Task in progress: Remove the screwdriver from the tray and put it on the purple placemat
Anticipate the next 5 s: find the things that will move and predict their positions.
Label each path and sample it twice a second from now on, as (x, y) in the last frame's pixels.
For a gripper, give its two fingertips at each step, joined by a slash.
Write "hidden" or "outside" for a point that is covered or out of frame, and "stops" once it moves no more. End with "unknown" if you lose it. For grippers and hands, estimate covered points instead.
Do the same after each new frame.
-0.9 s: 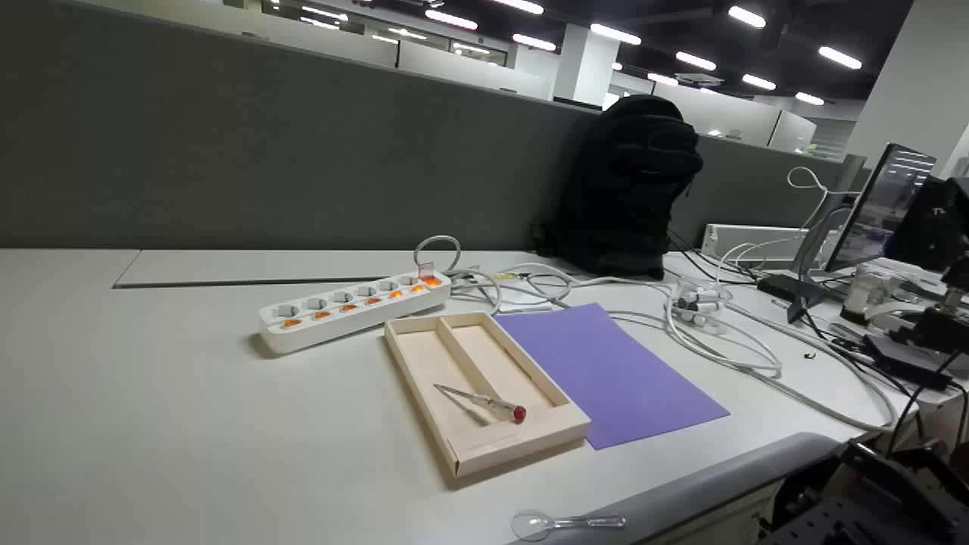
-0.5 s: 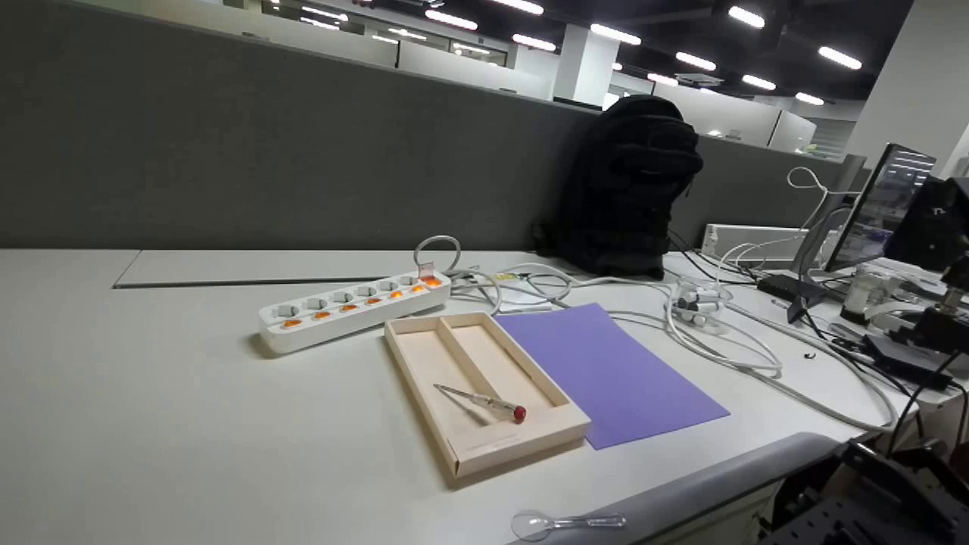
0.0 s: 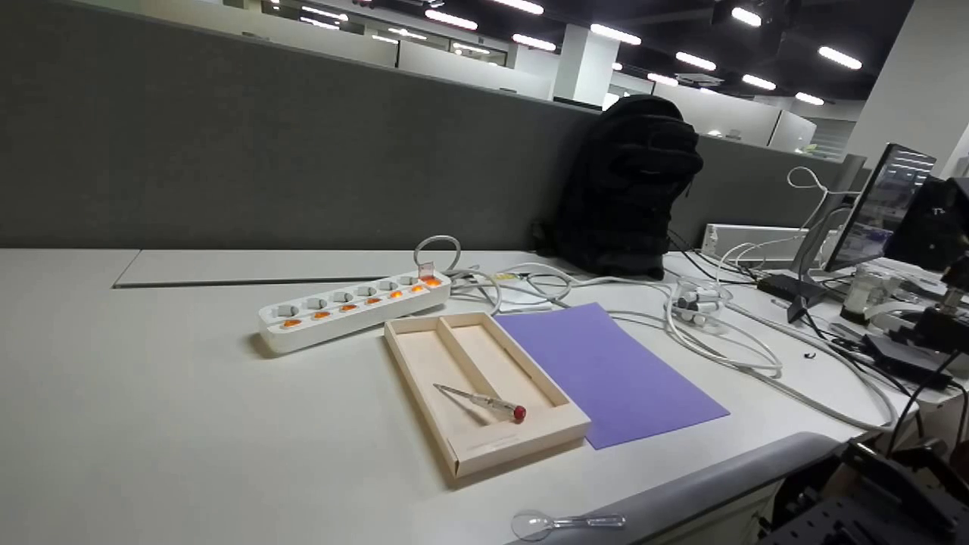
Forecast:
gripper: (760, 61)/(722, 28) (688, 137)/(654, 123) (610, 205)/(579, 205) (603, 255)/(573, 260) (599, 258)/(570, 265) (549, 302)/(521, 328) (525, 351)/(500, 390) (539, 380)/(515, 421) (534, 391)/(507, 432) (527, 407)/(513, 427) (530, 405)/(524, 412)

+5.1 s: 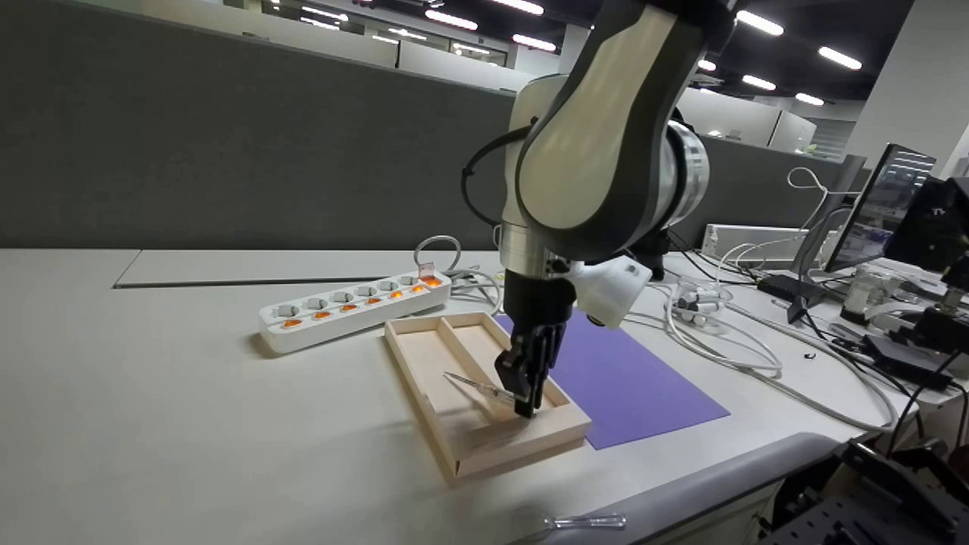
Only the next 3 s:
clear screwdriver with red cap: (494, 391) (490, 331) (531, 276) (571, 293) (590, 332) (585, 355) (571, 364)
gripper: (530, 403)/(524, 410) (520, 344)/(513, 350) (559, 288)/(553, 292) (595, 308)/(588, 311) (617, 349)/(610, 353) (609, 372)/(601, 375) (592, 385)/(584, 388)

